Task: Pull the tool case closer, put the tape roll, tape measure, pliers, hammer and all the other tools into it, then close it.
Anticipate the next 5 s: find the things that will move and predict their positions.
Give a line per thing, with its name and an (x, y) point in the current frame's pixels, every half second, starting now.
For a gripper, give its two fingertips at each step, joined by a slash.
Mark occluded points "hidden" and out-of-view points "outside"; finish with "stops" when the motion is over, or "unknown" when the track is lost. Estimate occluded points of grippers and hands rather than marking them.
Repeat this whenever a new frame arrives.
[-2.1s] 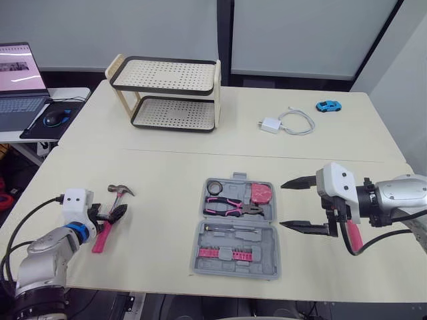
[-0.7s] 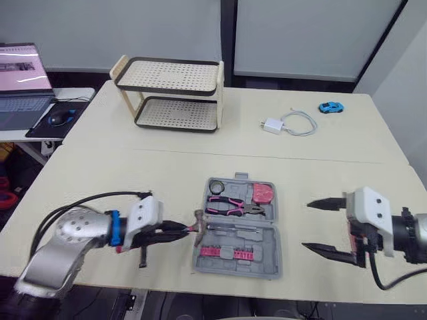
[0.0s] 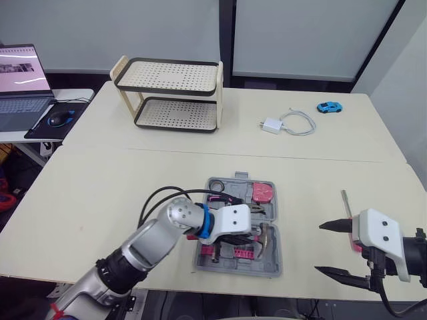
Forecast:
left gripper: (254, 237)/(253, 242) (258, 236)/(257, 241) (261, 238)/(260, 243) (262, 241)/(261, 247) (264, 239)/(264, 252) (248, 239)/(254, 245) (247, 238)/(249, 243) (245, 238)/(244, 242) (226, 226)/(226, 230) (167, 221)/(175, 229) (126, 227)/(142, 241)
right gripper: (318, 227)/(314, 267) (317, 224)/(312, 263) (316, 223)/(312, 261) (316, 223)/(311, 262) (316, 225)/(311, 263) (314, 224)/(308, 263) (313, 223)/(307, 262) (312, 223)/(306, 261) (309, 219)/(303, 258) (369, 230)/(350, 256) (419, 243)/(391, 259)

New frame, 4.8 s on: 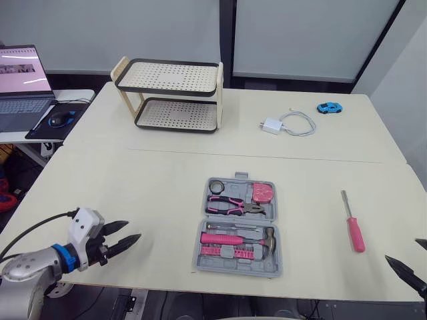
pink-handled screwdriver: (353, 225) (353, 225) (353, 225) (353, 225) (353, 225) (353, 225) (335, 226) (308, 229) stops
left gripper: (129, 222)/(141, 234) (123, 235)/(144, 252) (153, 215)/(168, 241) (183, 196)/(192, 231) (198, 196)/(203, 233) (213, 197)/(214, 236) (215, 199)/(215, 239) (209, 203)/(210, 243) stops
right gripper: (414, 239)/(385, 255) (426, 248)/(401, 263) (405, 231)/(379, 244) (383, 213)/(358, 225) (371, 216)/(353, 224) (359, 218)/(349, 223) (337, 222)/(330, 225) (310, 226)/(302, 228) (309, 224)/(302, 225) (318, 214)/(301, 216) (329, 194)/(311, 209)

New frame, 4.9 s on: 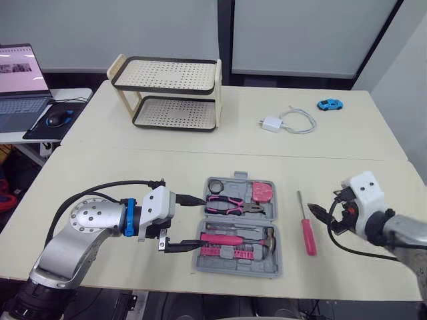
pink-handled screwdriver: (307, 227) (304, 225) (306, 225) (311, 225) (326, 225) (322, 251) (316, 221) (314, 221) (312, 221) (314, 221) (316, 224)
left gripper: (207, 203)/(209, 243) (207, 203)/(210, 243) (218, 209)/(220, 248) (226, 211)/(226, 252) (228, 210)/(228, 251) (227, 206)/(228, 247) (231, 206)/(231, 247) (231, 205)/(231, 246) (229, 197)/(232, 235) (226, 199)/(226, 239) (223, 200)/(223, 241)
right gripper: (334, 193)/(308, 204) (306, 198)/(326, 228) (296, 221)/(317, 228) (304, 224)/(317, 226) (320, 221)/(327, 226) (317, 249)/(319, 252) (311, 213)/(312, 216) (319, 211)/(301, 217) (321, 209)/(298, 220) (319, 211)/(304, 215) (317, 219)/(309, 220)

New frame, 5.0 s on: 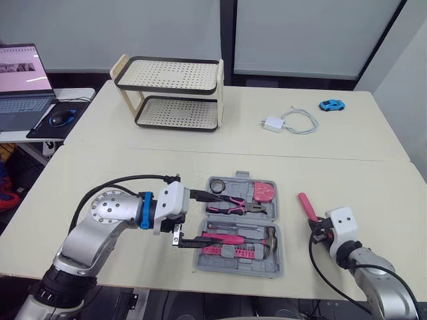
pink-handled screwdriver: (316, 224) (304, 218) (252, 265) (240, 263) (234, 263) stops
left gripper: (223, 200)/(223, 241) (194, 212)/(191, 252) (178, 241)/(167, 286) (175, 245)/(163, 290) (177, 243)/(165, 289) (178, 242)/(167, 287) (178, 241)/(169, 286) (178, 237)/(171, 278) (176, 222)/(175, 246) (179, 211)/(181, 220) (198, 215)/(198, 219)
right gripper: (317, 219)/(309, 220) (303, 212)/(298, 219) (252, 261)/(252, 268) (240, 260)/(240, 266) (236, 261)/(235, 267) (235, 261)/(234, 267) (235, 261)/(233, 267) (241, 257)/(238, 262) (270, 237)/(269, 240) (291, 221)/(291, 223) (280, 224)/(280, 226)

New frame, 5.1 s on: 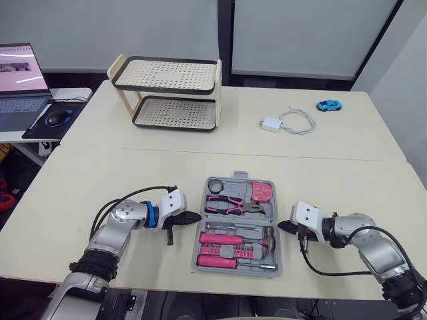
pink-handled hammer: (240, 242) (240, 243) (240, 253) (240, 260) (240, 260) (240, 260) (240, 260) (242, 261) (240, 260) (238, 260) (236, 260)
pink-handled screwdriver: (234, 263) (236, 265) (236, 276) (236, 285) (236, 285) (236, 285) (236, 285) (238, 286) (236, 285) stops
gray tool case: (238, 228) (240, 229) (240, 238) (240, 245) (240, 245) (240, 245) (240, 245) (242, 245) (240, 245) (237, 244) (234, 244)
black tape roll: (216, 187) (217, 187) (216, 194) (215, 199) (215, 199) (215, 199) (215, 199) (218, 199) (215, 199) (209, 200) (201, 202)
pink tape measure: (262, 193) (263, 193) (263, 200) (264, 205) (264, 205) (264, 205) (264, 205) (266, 206) (263, 205) (259, 203) (254, 201)
pink and black pliers: (235, 207) (236, 207) (235, 215) (235, 221) (235, 221) (235, 221) (235, 221) (238, 222) (235, 221) (230, 222) (225, 222)
left gripper: (202, 216)/(202, 219) (208, 216)/(208, 218) (207, 225)/(207, 227) (202, 231)/(202, 233) (190, 235)/(190, 238) (225, 265)/(225, 269) (231, 272)/(230, 275) (236, 273)/(236, 277) (235, 274)/(234, 277) (234, 275)/(233, 278) (232, 276)/(231, 279)
right gripper: (278, 224)/(278, 227) (272, 223)/(272, 225) (272, 230)/(273, 232) (276, 236)/(277, 238) (289, 234)/(289, 236) (289, 229)/(289, 231) (292, 225)/(292, 228) (276, 205)/(277, 207) (265, 201)/(262, 203) (260, 196)/(253, 201) (255, 191)/(246, 199)

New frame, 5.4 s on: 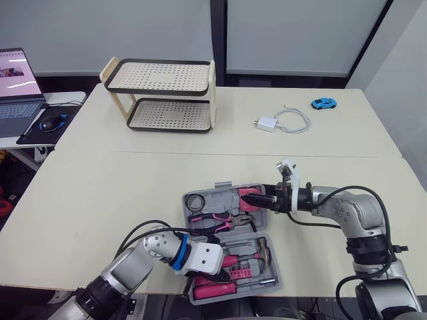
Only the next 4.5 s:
pink-handled hammer: (234, 261) (234, 261) (223, 263) (223, 263) hidden hidden hidden hidden hidden hidden
pink-handled screwdriver: (233, 288) (233, 288) (224, 291) (224, 291) hidden hidden hidden hidden hidden hidden
gray tool case: (231, 244) (231, 246) (218, 253) (218, 254) (224, 267) (225, 270) (230, 269) (236, 265) (242, 261) (253, 268)
black tape roll: (195, 203) (195, 209) (178, 223) (177, 227) hidden hidden hidden hidden hidden hidden
pink tape measure: (250, 199) (254, 203) (242, 211) (242, 214) hidden hidden hidden hidden hidden hidden
pink and black pliers: (220, 222) (220, 223) (205, 231) (205, 233) hidden hidden hidden hidden hidden hidden
left gripper: (231, 277)/(230, 280) (229, 264)/(228, 267) (185, 271)/(184, 275) (173, 277)/(173, 281) (148, 264)/(148, 268) (158, 266)/(158, 269) (179, 258)/(179, 261) (191, 249)/(190, 252) (200, 239)/(200, 243) (210, 246)/(209, 249)
right gripper: (252, 187)/(241, 197) (254, 189)/(242, 208) (255, 197)/(248, 223) (256, 200)/(249, 231) (262, 228)/(265, 269) (282, 237)/(286, 265) (277, 253)/(278, 261) (281, 259)/(280, 263) (288, 263)/(287, 267) (299, 264)/(298, 268)

